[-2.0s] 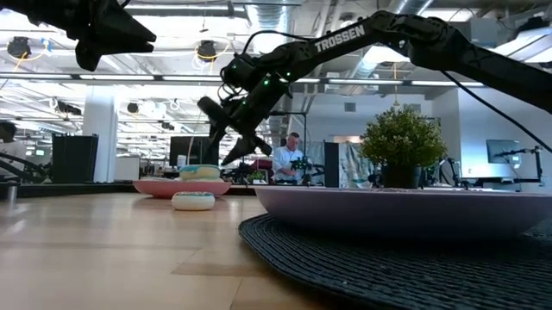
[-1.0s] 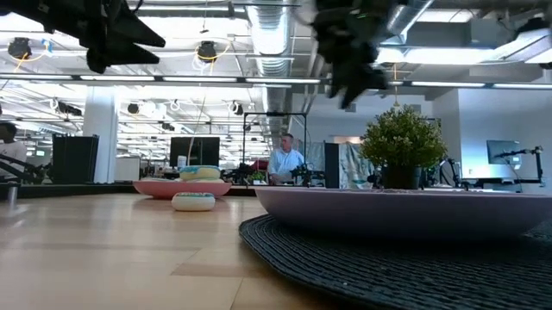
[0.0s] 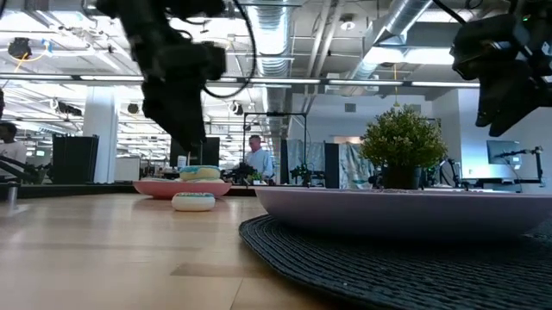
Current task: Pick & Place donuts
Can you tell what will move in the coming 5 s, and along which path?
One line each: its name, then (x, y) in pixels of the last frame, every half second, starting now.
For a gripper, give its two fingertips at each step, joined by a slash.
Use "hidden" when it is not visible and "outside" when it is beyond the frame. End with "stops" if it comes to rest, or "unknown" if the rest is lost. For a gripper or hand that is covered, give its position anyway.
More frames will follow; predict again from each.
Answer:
small white donut with sprinkles: (193, 201) (193, 201) (191, 201) (194, 201) (194, 201) (196, 201) (245, 149) (292, 143) (296, 143) (301, 144) (330, 131)
robot's left gripper: (194, 152)/(204, 144) (195, 183)/(215, 183) (183, 196)/(203, 198) (182, 205)/(200, 208) (185, 213)/(203, 216) (186, 209)/(201, 212) (236, 163)/(260, 154) (281, 163)/(313, 143) (276, 173)/(305, 160) (279, 172)/(308, 157) (319, 153)/(359, 127)
robot's right gripper: (482, 128)/(492, 136) (503, 136)/(511, 141) (504, 136)/(512, 142) (503, 136)/(512, 142) (502, 136)/(511, 141) (500, 136)/(509, 141) (500, 136)/(508, 141) (500, 136)/(508, 141) (494, 132)/(502, 139) stops

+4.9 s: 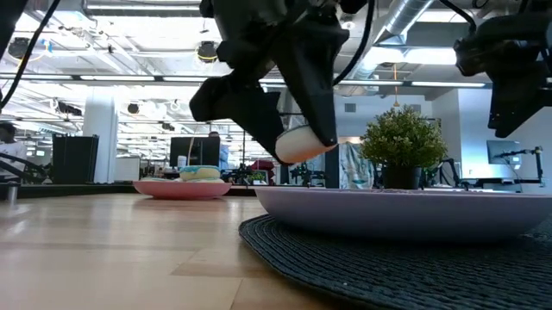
small white donut with sprinkles: (305, 144) (429, 78) (403, 133) (406, 177) (421, 188) (433, 184) hidden hidden hidden hidden hidden
robot's left gripper: (294, 164)/(331, 145) (403, 106)/(448, 64) (375, 172)/(424, 152) (394, 223)/(452, 204) (390, 223)/(457, 200) (401, 220)/(472, 192) (411, 214)/(492, 179) (369, 168)/(441, 129) (280, 17)/outside outside (84, 4)/(84, 4)
robot's right gripper: (494, 130)/(499, 136) (495, 130)/(498, 136) (495, 130)/(498, 136) (494, 129)/(497, 136) (496, 130)/(498, 136) (496, 130)/(498, 136) (496, 130)/(498, 136) (496, 130)/(498, 136) (464, 96)/(470, 110) (486, 45)/(496, 64) outside

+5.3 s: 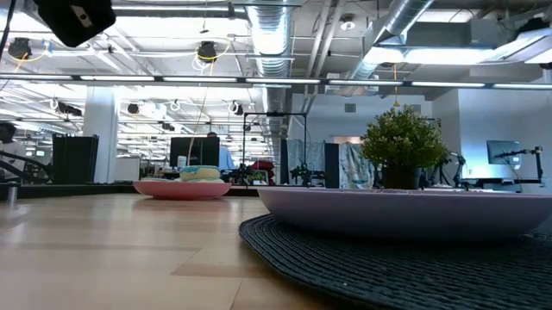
large yellow donut with blue drizzle: hidden hidden hidden hidden (540, 10) (383, 48) (173, 111) (173, 167) (177, 195) stops
robot's left gripper: (108, 3)/(108, 3) outside outside outside outside outside outside outside (112, 16)/(109, 9) (171, 101)/(181, 80) (159, 141)/(183, 128)
robot's right gripper: outside outside outside outside outside outside/(311, 19) (191, 133)/(206, 143) (183, 149)/(210, 162) (271, 105)/(288, 118) (409, 81)/(407, 93) (473, 96)/(469, 107)

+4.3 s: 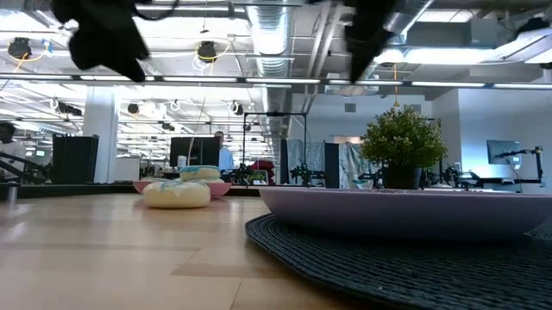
robot's left gripper: (146, 80)/(147, 60) (176, 128)/(197, 110) (155, 149)/(179, 142) (153, 190)/(174, 192) (165, 195)/(186, 195) (170, 198)/(187, 198) (180, 154)/(193, 148) (176, 164)/(189, 159) (174, 185)/(193, 179) (173, 187)/(187, 182) (170, 196)/(183, 194)
robot's right gripper: (352, 67)/(350, 85) (470, 94)/(466, 104) (472, 104)/(469, 114) (473, 109)/(470, 119) (468, 109)/(465, 119) (468, 109)/(465, 118) (468, 109)/(465, 118) (458, 108)/(456, 117) (457, 107)/(455, 116) (444, 107)/(444, 115) (442, 107)/(442, 114)

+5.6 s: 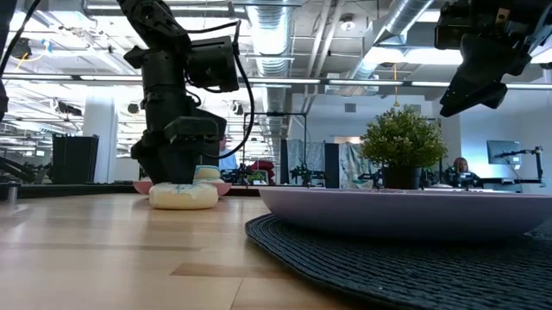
large yellow donut with blue drizzle: (183, 196) (183, 196) (185, 192) (188, 151) (190, 109) (172, 135) (160, 155) (158, 170) stops
robot's left gripper: (172, 205)/(186, 204) (172, 205)/(182, 204) (174, 201)/(185, 197) (190, 165)/(199, 159) (185, 116)/(188, 113) (159, 134)/(164, 131) (148, 161)/(155, 161) (150, 171)/(157, 171) (148, 170)/(158, 170) (146, 150)/(157, 149) (140, 108)/(152, 103)
robot's right gripper: (443, 107)/(442, 115) (443, 107)/(442, 115) (443, 107)/(442, 115) (443, 108)/(443, 115) (443, 107)/(442, 115) (439, 109)/(440, 117) (422, 113)/(426, 120) stops

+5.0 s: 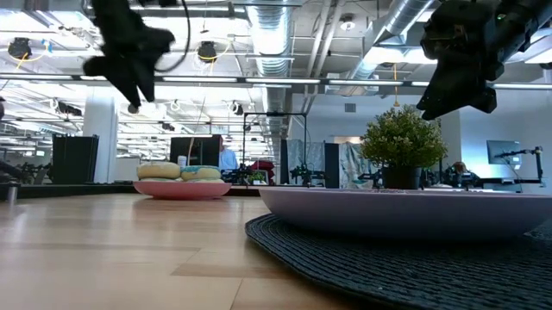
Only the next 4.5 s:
robot's left gripper: (140, 108)/(152, 103) (82, 118)/(82, 117) (101, 124)/(101, 124) (103, 123)/(103, 123) (110, 122)/(110, 121) (113, 120)/(113, 120) (112, 120)/(112, 120) (118, 118)/(118, 118) (169, 105)/(169, 92) (211, 39)/outside
robot's right gripper: (419, 111)/(423, 118) (424, 132)/(422, 133) (417, 122)/(417, 122) (450, 98)/(450, 98) (451, 104)/(451, 104) (447, 115)/(447, 115) (456, 117)/(456, 117) stops

